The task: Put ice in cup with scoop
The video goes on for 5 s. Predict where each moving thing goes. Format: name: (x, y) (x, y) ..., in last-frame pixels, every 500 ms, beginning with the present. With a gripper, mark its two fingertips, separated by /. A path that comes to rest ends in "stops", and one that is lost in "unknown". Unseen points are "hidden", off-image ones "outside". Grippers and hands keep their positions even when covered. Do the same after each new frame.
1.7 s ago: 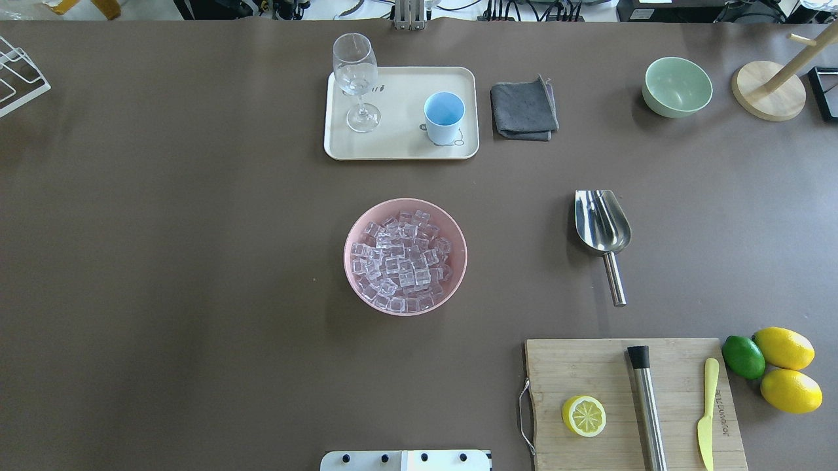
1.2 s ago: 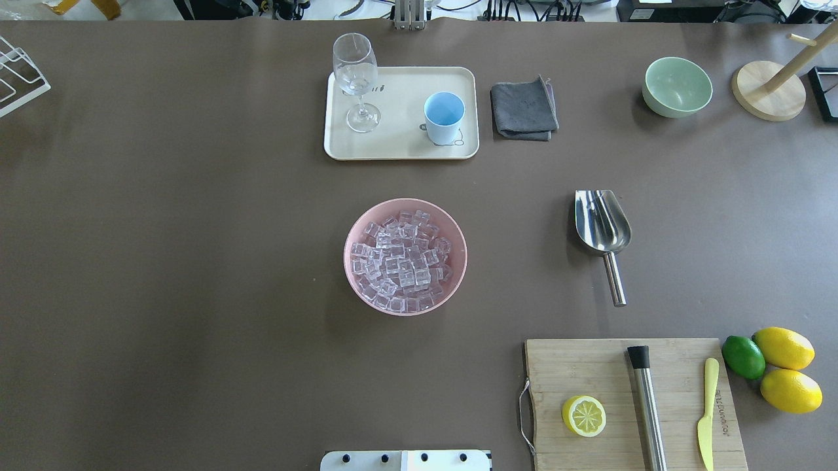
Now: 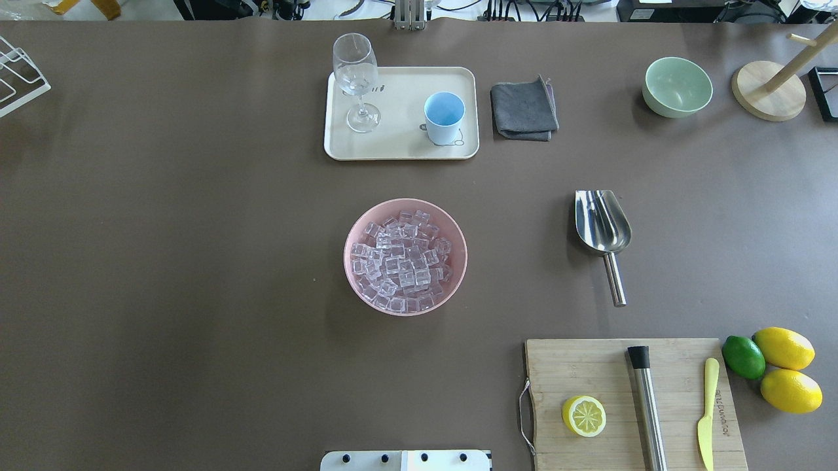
robot's left gripper: outside (25, 170)/(39, 205) (68, 167)/(79, 203) (104, 169)/(115, 207) (119, 164)/(131, 200) (181, 177)/(192, 218) (227, 191)/(236, 235) (248, 201)/(254, 246) (267, 208)/(273, 253) (277, 217)/(283, 263) (292, 243)/(297, 291)
robot's right gripper: outside (817, 194)/outside (701, 205)/(756, 206) (635, 233)/(688, 231) (606, 265)/(658, 262) (597, 278)/(648, 275) (596, 286)/(643, 282) (594, 288)/(642, 284) (598, 291)/(635, 289) (602, 293)/(629, 292) (603, 294)/(628, 293)

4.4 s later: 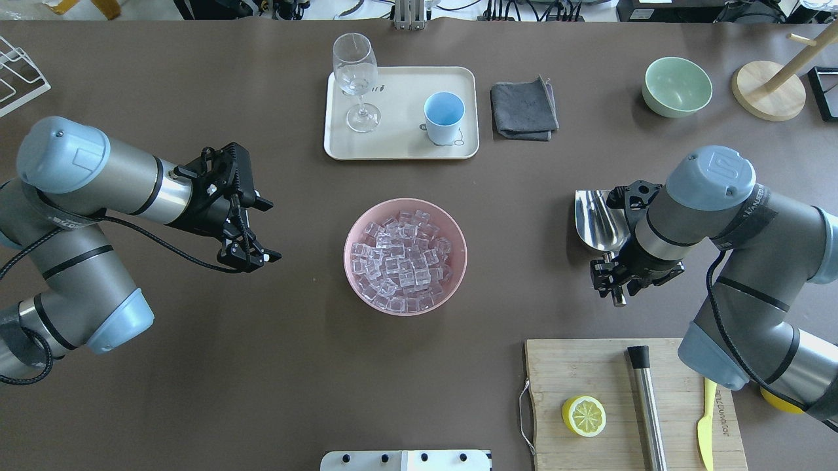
metal scoop: (605, 235) (604, 235) (603, 235) (603, 226) (616, 205) (612, 195) (601, 190) (591, 185) (517, 224) (471, 250) hidden
robot's left gripper: (273, 214)/(279, 259) (292, 240)/(298, 288) (298, 240)/(302, 287) (302, 235)/(306, 282) (310, 237)/(313, 283) (311, 234)/(312, 281) (319, 228)/(321, 275) (328, 236)/(326, 284) (321, 230)/(319, 278) (324, 230)/(321, 278) (332, 234)/(328, 282)
robot's right gripper: (602, 293)/(629, 291) (602, 294)/(629, 293) (604, 294)/(624, 294) (605, 290)/(616, 289) (637, 255)/(649, 253) (658, 252)/(669, 248) (709, 254)/(719, 247) (691, 229)/(699, 219) (589, 261)/(597, 250) (520, 309)/(531, 299) (504, 339)/(517, 332)

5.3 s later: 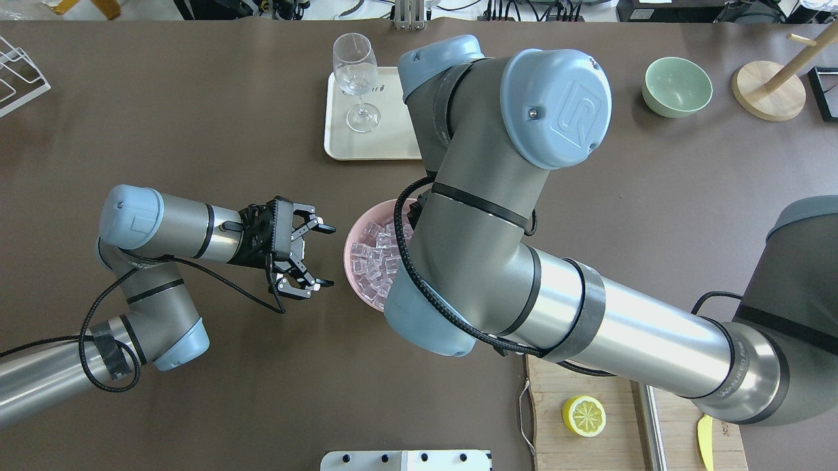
metal scoop: hidden hidden hidden hidden hidden hidden hidden hidden (452, 285) (443, 282) (435, 280)
robot's right gripper: (502, 352)/(516, 344) (486, 344)/(500, 336) (489, 341)/(503, 333) (487, 342)/(501, 334) (483, 348)/(497, 340) (473, 338)/(485, 331) (469, 325)/(480, 318) (479, 325)/(489, 317) (493, 332)/(502, 323) (490, 326)/(497, 316) (490, 320)/(496, 310)

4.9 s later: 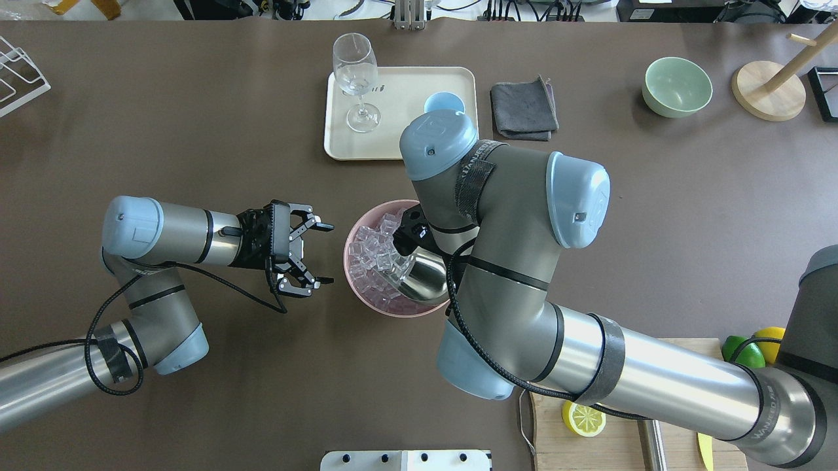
metal scoop: (435, 280) (433, 277) (432, 275) (431, 272) (429, 272) (437, 256) (471, 199) (495, 189) (509, 182) (493, 169) (463, 148)
robot's left gripper: (331, 232)/(330, 278) (331, 232)/(330, 278) (331, 232)/(330, 278) (331, 232)/(330, 278) (330, 231)/(329, 279) (329, 230)/(328, 277) (328, 225)/(330, 273) (307, 228)/(309, 277) (259, 224)/(263, 274) (203, 208)/(208, 257) (98, 196)/(106, 239)
robot's right gripper: (489, 321)/(496, 311) (495, 315)/(500, 304) (497, 312)/(502, 300) (499, 311)/(502, 299) (501, 312)/(504, 300) (500, 304)/(505, 292) (516, 268)/(525, 259) (527, 265)/(539, 260) (530, 255)/(543, 251) (500, 221)/(513, 219) (465, 203)/(477, 203)

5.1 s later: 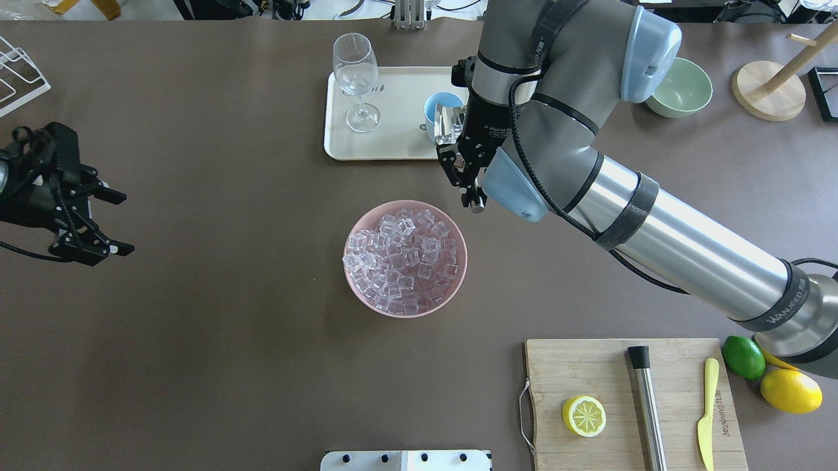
metal scoop: (460, 145) (455, 143) (449, 134) (446, 128) (444, 125) (443, 125) (443, 125) (445, 127) (454, 133) (482, 151) (534, 188)
robot's left gripper: (85, 193)/(95, 235) outside/(2, 216) outside outside outside outside outside outside outside outside outside
robot's right gripper: (463, 203)/(476, 203) (455, 194)/(469, 194) (448, 189)/(461, 189) (442, 181)/(455, 182) (435, 177)/(449, 179) (431, 179)/(444, 181) (432, 179)/(445, 182) (433, 181)/(447, 184) (435, 182)/(448, 185) (456, 196)/(469, 199) (531, 244)/(545, 244)

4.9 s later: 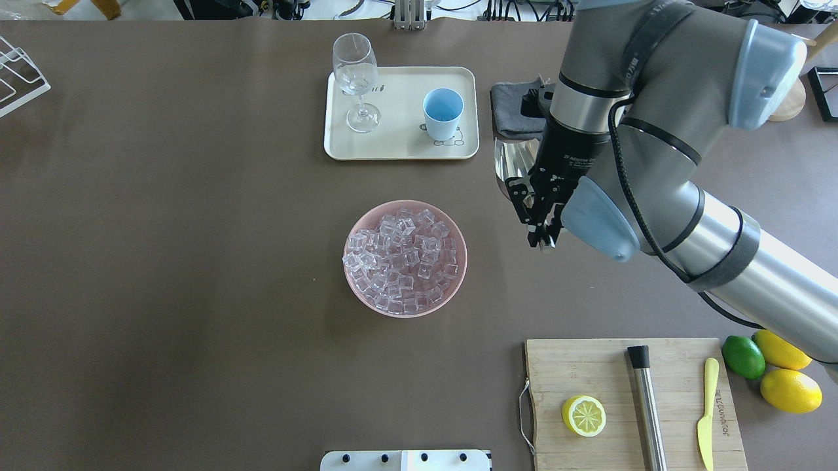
metal scoop: (525, 182) (578, 216) (603, 220) (616, 223) (611, 235) (605, 247) stops
robot's right gripper: (519, 235)/(532, 235) (585, 281)/(598, 279) (620, 288)/(633, 287) (622, 293)/(634, 292) (611, 304)/(623, 304) (607, 311)/(619, 311) (606, 311)/(618, 311) (594, 308)/(627, 308) (586, 306)/(636, 304) (586, 305)/(636, 304) (587, 297)/(638, 294)

